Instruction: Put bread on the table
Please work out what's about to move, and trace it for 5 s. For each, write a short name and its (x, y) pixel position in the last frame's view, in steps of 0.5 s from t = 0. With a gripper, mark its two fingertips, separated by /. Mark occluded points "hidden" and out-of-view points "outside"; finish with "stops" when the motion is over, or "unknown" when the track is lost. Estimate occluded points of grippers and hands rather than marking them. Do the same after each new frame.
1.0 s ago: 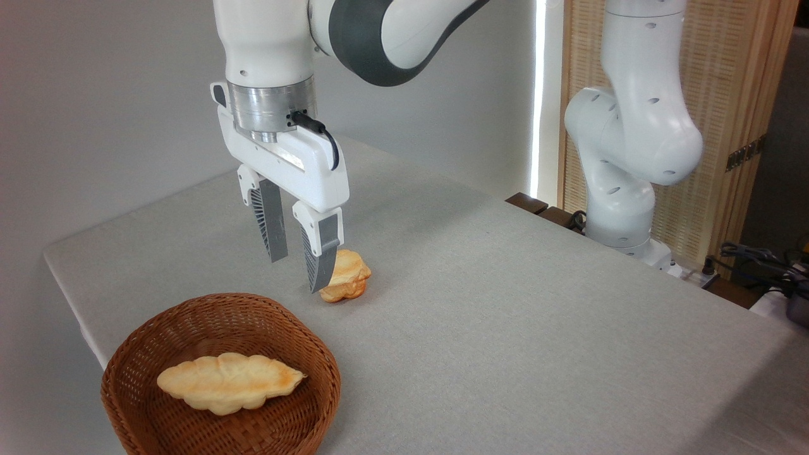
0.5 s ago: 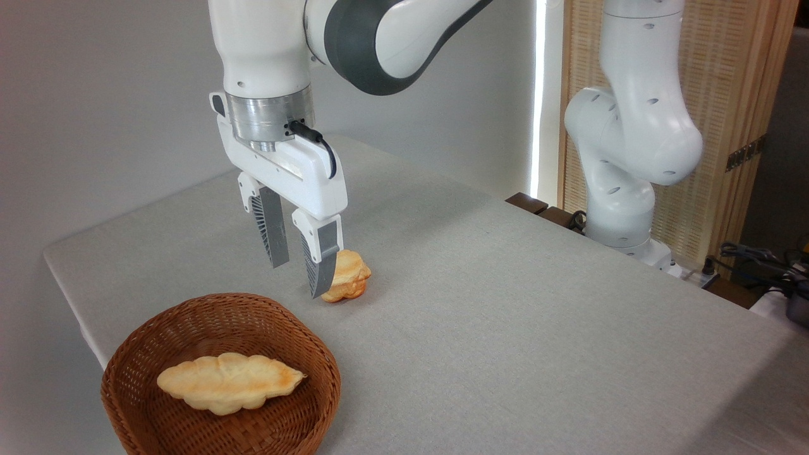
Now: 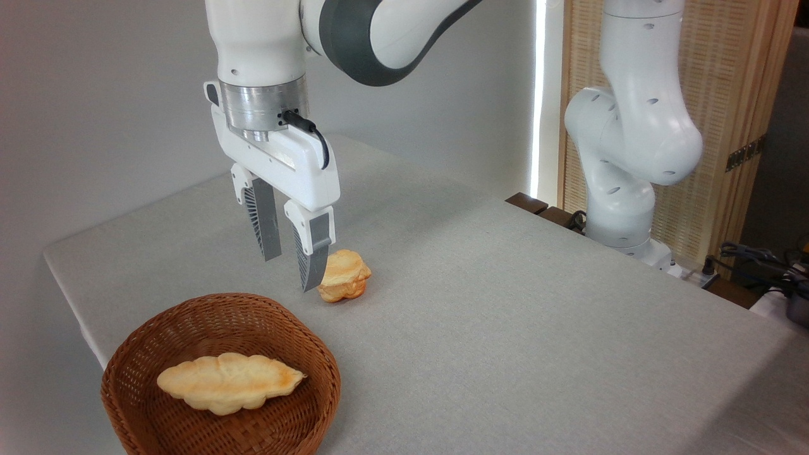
long braided bread loaf: (230, 382) (230, 382) (230, 382) (230, 382) (230, 382) (230, 382) (230, 382) (230, 382) (230, 379) (230, 364) (230, 349)
robot gripper: (272, 258)/(311, 289) (272, 258)/(311, 289) (272, 258)/(311, 289) (272, 258)/(311, 289) (272, 258)/(311, 289) (272, 259)/(311, 289) (267, 267)/(303, 298) (242, 308)/(265, 343) (223, 341)/(234, 380) (225, 349)/(231, 388) (227, 356)/(227, 396)

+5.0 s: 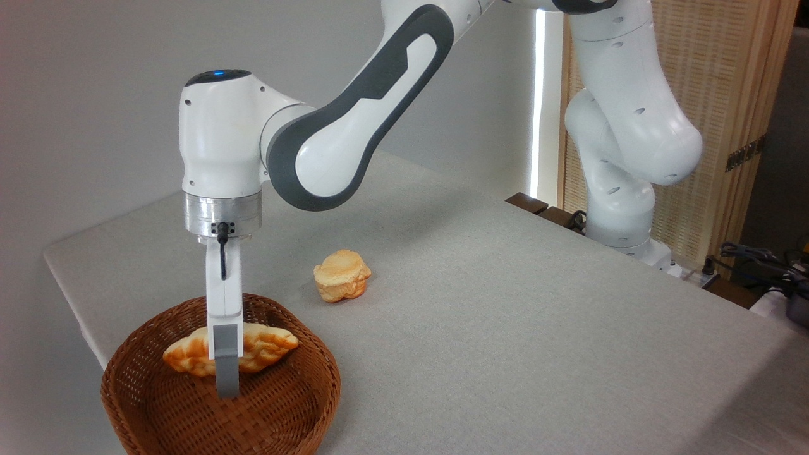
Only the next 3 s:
long braided bread loaf: (230, 349) (238, 332) (246, 315) (295, 286) (346, 290) (355, 312) (368, 325)
robot gripper: (227, 356)/(227, 396) (234, 333)/(242, 370) (240, 309)/(256, 344) (286, 282)/(312, 308) (336, 282)/(366, 302) (335, 280)/(365, 301) (303, 258)/(344, 289)

